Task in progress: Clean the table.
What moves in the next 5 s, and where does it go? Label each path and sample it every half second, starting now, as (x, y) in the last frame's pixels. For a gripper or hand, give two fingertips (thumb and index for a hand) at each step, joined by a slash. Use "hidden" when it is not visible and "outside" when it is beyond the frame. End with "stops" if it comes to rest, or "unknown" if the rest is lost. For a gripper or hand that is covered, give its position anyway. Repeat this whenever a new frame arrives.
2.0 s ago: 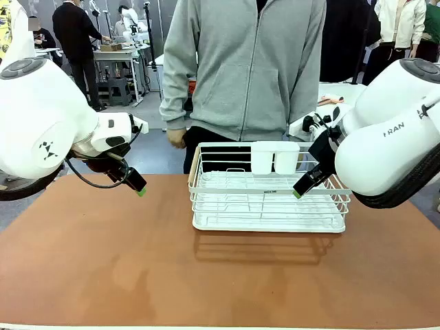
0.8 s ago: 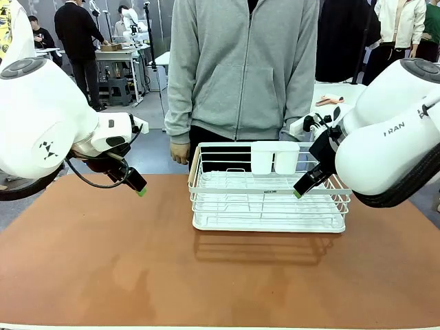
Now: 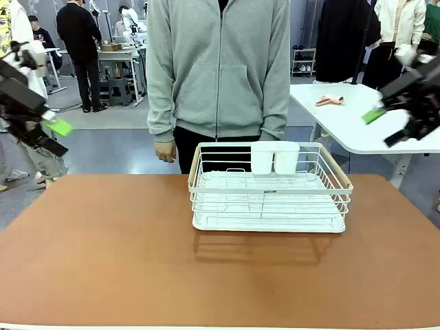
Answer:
pink lint roller: (330, 100) (330, 100) (330, 100) (330, 100) (330, 100) (332, 98) (341, 88) (338, 90) (323, 91) (333, 109) (343, 114)
hand on the left: (175, 156)/(172, 162) (180, 155)/(177, 162) (174, 160)/(171, 166) (190, 168)/(186, 173) (229, 159)/(224, 165) (271, 146)/(266, 154) (247, 149)/(241, 156) (211, 153)/(208, 158) (176, 156)/(173, 162) (190, 159)/(186, 165) (189, 160)/(186, 166)
hand on the right: outside outside (253, 150)/(256, 157) (259, 139)/(264, 144) (300, 109)/(306, 112) (325, 95)/(334, 98) (343, 83)/(344, 89) (342, 84)/(339, 94) (322, 87)/(326, 98) (335, 101)/(342, 113) (345, 105)/(351, 118)
robot's left gripper: (72, 139)/(69, 156) outside/(7, 160) outside outside stops
robot's right gripper: (386, 144)/(367, 122) outside outside outside outside outside outside outside outside outside outside

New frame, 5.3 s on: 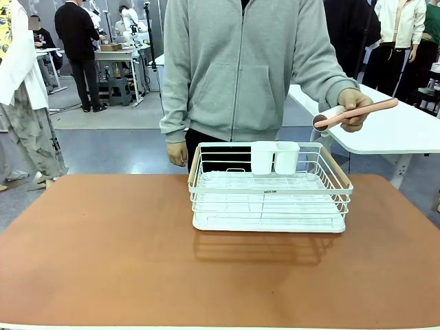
hand on the left: (186, 160)/(184, 166) (182, 160)/(179, 166) (179, 159)/(176, 166) (179, 159)/(176, 166) (179, 159)/(176, 165) (180, 159)/(177, 165) (180, 159)/(178, 165) (181, 159)/(179, 166) (184, 161)/(181, 167) (188, 163)/(184, 170) (195, 162)/(186, 172)
hand on the right: (351, 107)/(356, 120) (351, 107)/(357, 121) (352, 108)/(358, 121) (352, 107)/(358, 120) (355, 108)/(360, 121) (358, 108)/(363, 122) (359, 107)/(363, 122) (367, 98)/(368, 122) (333, 118)/(334, 139) (282, 154)/(287, 162) (293, 157)/(303, 166)
robot's right gripper: outside outside/(429, 71) (403, 120)/(390, 81) (386, 123)/(374, 85) (381, 126)/(369, 89) (373, 115)/(369, 100) (372, 111)/(370, 106) stops

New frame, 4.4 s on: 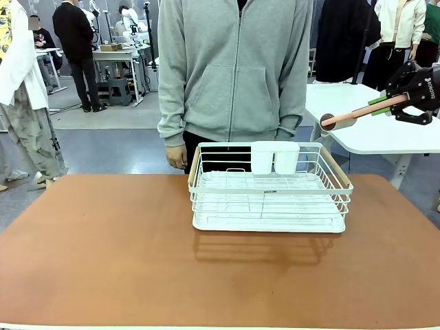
white wire dish rack: (269, 189) (269, 185) (268, 181) (261, 170) (232, 135) (227, 124) (213, 112) (197, 100) (196, 99) (199, 101) (201, 102)
pink lint roller: (357, 115) (357, 115) (357, 115) (357, 115) (357, 115) (357, 115) (357, 115) (357, 116) (349, 121) (334, 144) (329, 157)
hand on the left: (186, 163)/(184, 169) (194, 162)/(186, 172) (202, 161)/(188, 175) (203, 154)/(186, 169) (180, 118)/(167, 131) (179, 117)/(166, 128) (169, 107)/(156, 117) (157, 101)/(144, 108) (155, 99)/(143, 107) (160, 101)/(148, 109) (163, 102)/(151, 110)
hand on the right: (280, 153)/(283, 162) (291, 156)/(300, 165) (302, 159)/(317, 169) (308, 155)/(325, 165) (289, 123)/(301, 133) (281, 121)/(294, 127) (266, 109)/(278, 117) (248, 98)/(261, 109) (244, 98)/(257, 109) (247, 101)/(260, 111) (250, 103)/(262, 113)
robot's right gripper: (372, 113)/(370, 105) (372, 113)/(370, 105) (372, 113)/(370, 105) (372, 113)/(370, 105) (372, 113)/(370, 105) (372, 113)/(370, 105) (372, 113)/(370, 105) (372, 113)/(370, 105) (369, 110)/(365, 104) (342, 140)/(337, 136) (343, 145)/(338, 141)

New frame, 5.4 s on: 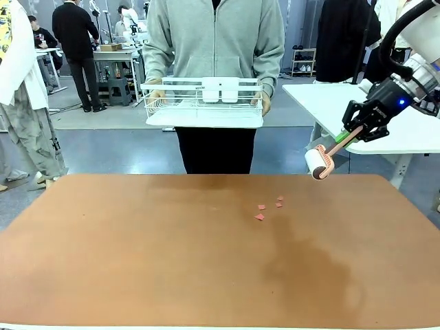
pink lint roller: (329, 155) (318, 180) (311, 191) (309, 193) (302, 197) (292, 197) (267, 198) (250, 199) (245, 198) (255, 178) (278, 164)
red paper scrap: (259, 217) (259, 217) (259, 217) (259, 217) (259, 217) (259, 217) (259, 217) hidden (232, 206) (245, 189) (269, 177)
red paper scrap: (262, 207) (262, 207) (262, 207) (262, 207) (262, 207) (262, 207) hidden hidden (228, 197) (240, 178) (262, 165)
red paper scrap: (278, 205) (278, 205) (278, 205) (278, 205) (278, 205) hidden hidden (245, 196) hidden hidden hidden
robot's right gripper: (342, 146)/(337, 142) (331, 170)/(327, 166) (323, 182)/(319, 178) (321, 185)/(317, 181) (316, 188)/(312, 184) (304, 190)/(301, 186) (280, 192)/(277, 188) (260, 193)/(257, 189) (257, 192)/(253, 188) (266, 170)/(261, 166) (287, 157)/(282, 153)

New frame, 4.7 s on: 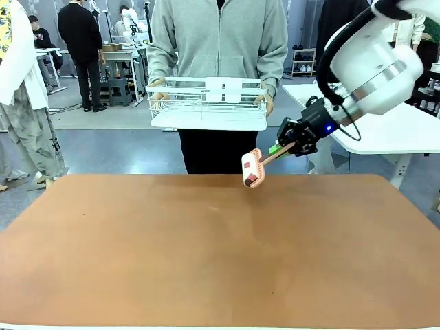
white wire dish rack: (208, 105) (209, 105) (209, 105) (210, 105) (212, 105) (214, 107) (217, 122) (214, 154) (209, 184) (208, 192) (208, 192)
pink lint roller: (262, 166) (288, 163) (351, 148) (381, 142) (383, 145) stops
red paper scrap: (252, 177) (280, 177) (346, 167) (378, 163) (380, 166) stops
red paper scrap: (247, 165) (273, 164) (335, 155) (365, 152) (367, 155) stops
hand on the left: (169, 101)/(156, 111) (169, 101)/(156, 111) (170, 100)/(157, 111) (170, 100)/(158, 111) (171, 101)/(159, 111) (172, 102)/(160, 113) (171, 111)/(159, 123) (164, 134)/(151, 144) (152, 159)/(139, 168) (141, 158)/(141, 168) (170, 151)/(168, 157)
hand on the right: (256, 101)/(267, 115) (257, 101)/(269, 115) (258, 101)/(269, 115) (259, 101)/(270, 115) (260, 102)/(272, 115) (262, 104)/(274, 117) (270, 116)/(280, 128) (277, 139)/(286, 150) (278, 164)/(289, 174) (283, 158)/(288, 173) (273, 151)/(276, 159)
robot's right gripper: (276, 157)/(271, 154) (298, 154)/(292, 151) (370, 124)/(362, 123) (397, 132)/(388, 132) stops

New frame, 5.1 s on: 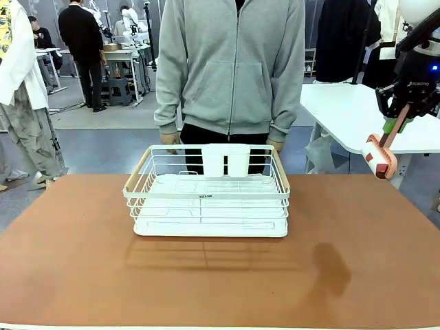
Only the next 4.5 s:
pink lint roller: (384, 147) (384, 147) (378, 153) (362, 155) (360, 160) (356, 169) (352, 178) (349, 186) (349, 190) (350, 194)
red paper scrap: (382, 168) (382, 168) (375, 173) (344, 168) hidden hidden hidden hidden hidden hidden
hand on the left: (177, 149)/(174, 154) (184, 153)/(181, 159) (184, 153)/(180, 159) (187, 155)/(184, 162) (181, 155)/(178, 163) (181, 157)/(177, 164) (181, 158)/(177, 164) (180, 159)/(176, 165) (178, 159)/(174, 166) (175, 160)/(172, 167)
hand on the right: (269, 151)/(274, 155) (273, 155)/(277, 161) (270, 153)/(275, 158) (257, 157)/(261, 164) (261, 158)/(264, 164) (259, 159)/(263, 165) (257, 161)/(261, 166) (255, 162)/(259, 167) (254, 162)/(257, 168) (252, 163)/(255, 168)
robot's right gripper: (396, 131)/(387, 131) (396, 131)/(387, 131) (391, 138)/(382, 137) (375, 144)/(368, 140) (370, 152)/(367, 147) (360, 159)/(358, 154) (359, 173)/(358, 168) (360, 183)/(358, 177) (364, 194)/(358, 169) (367, 194)/(360, 167)

